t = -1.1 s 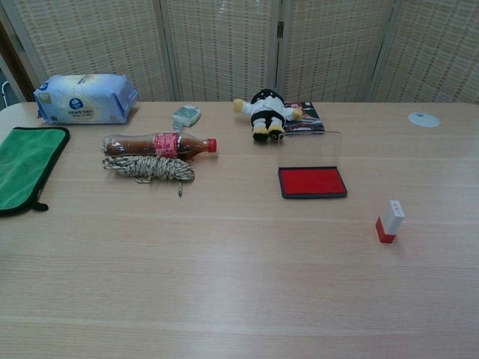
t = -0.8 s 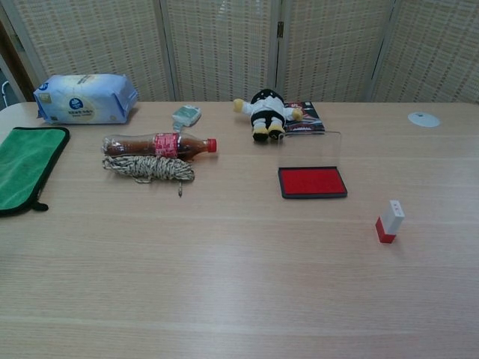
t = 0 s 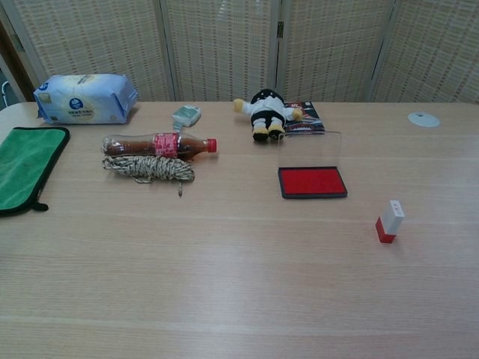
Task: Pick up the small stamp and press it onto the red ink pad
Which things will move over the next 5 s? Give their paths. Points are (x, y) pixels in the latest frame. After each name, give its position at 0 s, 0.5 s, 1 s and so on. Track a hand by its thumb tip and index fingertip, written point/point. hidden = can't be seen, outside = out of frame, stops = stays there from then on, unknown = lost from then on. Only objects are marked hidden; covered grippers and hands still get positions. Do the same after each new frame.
small white and red stamp: (390, 222) (390, 222) (390, 222) (390, 222) (390, 222) (389, 221) (389, 224) (379, 193) (356, 173) (336, 172) (323, 172)
right robot hand: outside (478, 218)/(452, 165) (435, 223)/(418, 178) (416, 222)/(403, 184) (400, 221)/(392, 191) (396, 222)/(389, 196) (392, 227)/(390, 206) (382, 196)/(381, 175) (358, 174)/(360, 157) (338, 171)/(340, 155) (323, 171)/(327, 155)

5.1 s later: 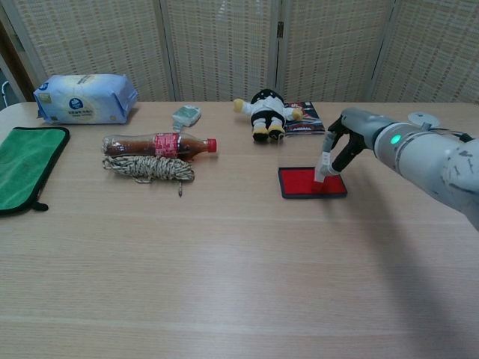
small white and red stamp: (321, 172) (320, 171) (316, 173) (312, 174) (322, 158) (347, 182) (358, 206) (359, 210) stops
right robot hand: (321, 171)/(325, 155) (320, 169)/(324, 154) (317, 171)/(320, 156) (315, 173)/(315, 157) (322, 157)/(326, 140) (348, 183)/(351, 164) (361, 208)/(362, 189) (362, 212)/(362, 193) (363, 214)/(363, 196) (367, 214)/(360, 188) (384, 209)/(366, 168)

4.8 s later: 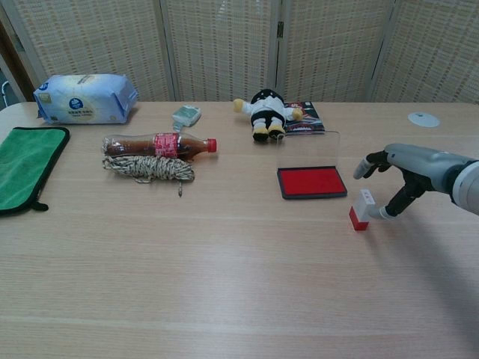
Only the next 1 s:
right robot hand: (370, 212)/(356, 177) (412, 203)/(386, 151) outside

